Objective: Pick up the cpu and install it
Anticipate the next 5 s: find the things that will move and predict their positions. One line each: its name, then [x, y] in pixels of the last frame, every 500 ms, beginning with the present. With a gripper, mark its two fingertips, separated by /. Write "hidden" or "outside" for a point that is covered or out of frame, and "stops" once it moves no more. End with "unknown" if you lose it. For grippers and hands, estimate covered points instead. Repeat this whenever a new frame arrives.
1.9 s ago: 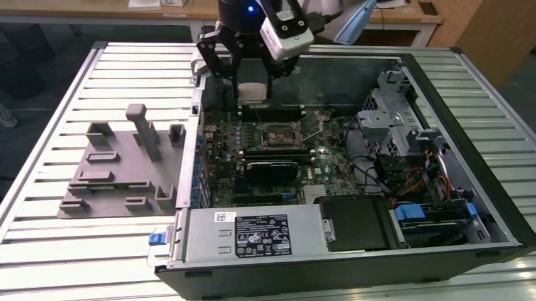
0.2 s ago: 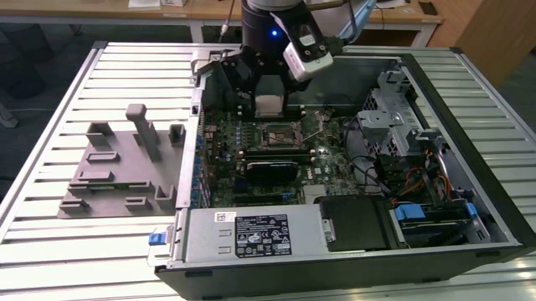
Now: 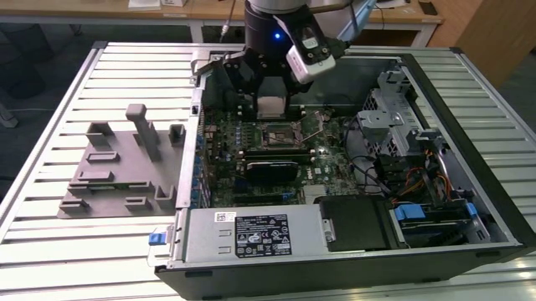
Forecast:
square silver CPU: [271, 107] [276, 110] [280, 112] [284, 115] stops
gripper: [284, 113]/[258, 114] [289, 117]/[264, 117] [293, 119]/[268, 119] [295, 121]/[270, 122] stops

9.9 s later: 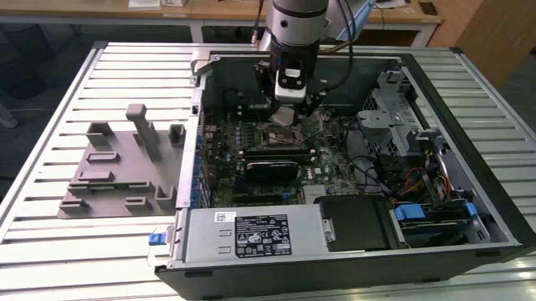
gripper: [294, 127]/[276, 117] [294, 128]/[276, 117] [293, 128]/[277, 117] [292, 129]/[278, 116] [292, 130]/[279, 116] [291, 131]/[280, 116] [290, 131]/[280, 116] [289, 132]/[281, 117] [288, 133]/[282, 118] stops

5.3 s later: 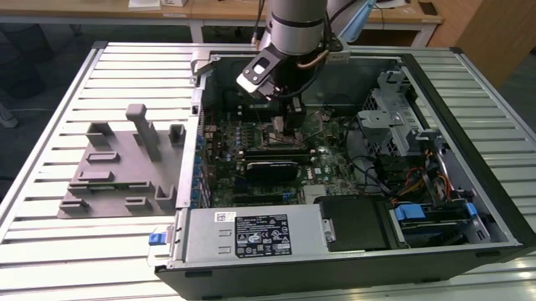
square silver CPU: [284, 122] [284, 124] [284, 125] [283, 125] [283, 126] [283, 127] [282, 128] [282, 129] stops

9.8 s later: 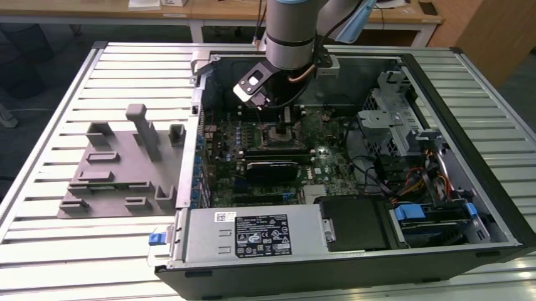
gripper: [280, 136]/[280, 135] [280, 134]/[280, 134] [281, 131]/[281, 131] [281, 127]/[281, 127] [282, 123]/[282, 123] [282, 122]/[282, 122] [282, 122]/[282, 122] [282, 122]/[282, 122] [282, 122]/[282, 122] [283, 120]/[283, 120] [283, 117]/[283, 117]

